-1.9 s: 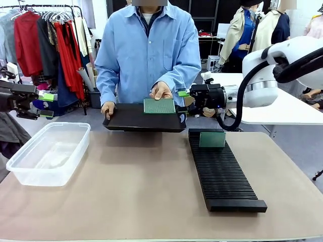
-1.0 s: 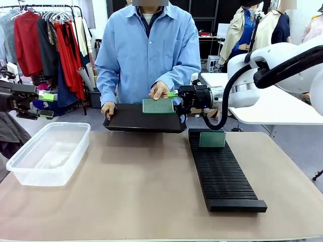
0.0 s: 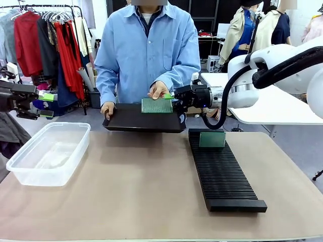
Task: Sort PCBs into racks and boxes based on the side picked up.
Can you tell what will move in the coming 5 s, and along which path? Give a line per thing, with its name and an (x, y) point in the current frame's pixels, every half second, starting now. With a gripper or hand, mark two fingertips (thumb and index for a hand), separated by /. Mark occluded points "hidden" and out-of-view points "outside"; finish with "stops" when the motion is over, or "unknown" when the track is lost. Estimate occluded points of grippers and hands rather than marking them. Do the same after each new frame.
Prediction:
green circuit board: (157, 105) (157, 105) (157, 105) (157, 105) (157, 105) (157, 105) (157, 105) (157, 105) (179, 102) (191, 113) (203, 125)
black tray: (144, 118) (143, 118) (142, 118) (141, 118) (140, 118) (138, 118) (136, 118) (140, 117) (142, 118) stops
hand on the left: (110, 114)/(108, 120) (109, 115)/(108, 120) (108, 115)/(107, 120) (107, 115)/(106, 120) (106, 115)/(104, 120) (104, 115)/(102, 120) (102, 114)/(100, 119) (106, 114)/(104, 120) (108, 114)/(106, 119) (109, 113)/(107, 119) (110, 112)/(108, 118)
hand on the right: (154, 98)/(148, 96) (154, 98)/(148, 96) (154, 98)/(148, 95) (154, 98)/(148, 95) (164, 100)/(160, 98) (176, 110)/(172, 116) (178, 113)/(174, 120) (180, 113)/(178, 120) (184, 114)/(180, 122) stops
robot's right gripper: (164, 105)/(164, 97) (164, 103)/(164, 102) (164, 103)/(164, 102) (164, 103)/(164, 102) (164, 103)/(164, 103) (164, 103)/(164, 103) (164, 103)/(164, 103) (164, 103)/(164, 103) (186, 101)/(186, 100) (210, 110)/(210, 110) (220, 119)/(220, 119)

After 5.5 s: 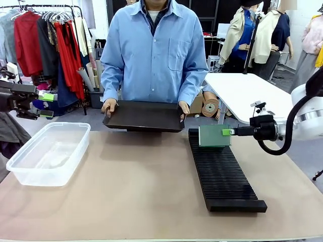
green circuit board: (215, 136) (218, 142) (220, 148) (220, 154) (220, 158) (220, 159) (220, 160) stops
robot's right gripper: (222, 132)/(222, 132) (226, 141)/(227, 141) (227, 146)/(228, 146) (227, 151)/(227, 152) (226, 157)/(227, 157) (226, 158)/(226, 159) stops

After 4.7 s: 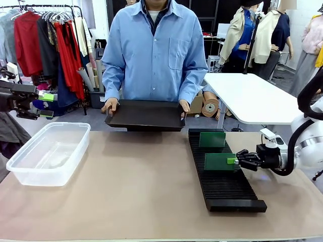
robot's right gripper: (227, 160)/(227, 160) (226, 160)/(226, 161) (227, 159)/(230, 165) (229, 153)/(234, 163) (229, 153)/(234, 163) (229, 153)/(234, 163) (229, 153)/(234, 163) (230, 147)/(235, 158) (237, 133)/(243, 143) (242, 133)/(252, 130) (246, 130)/(257, 117)

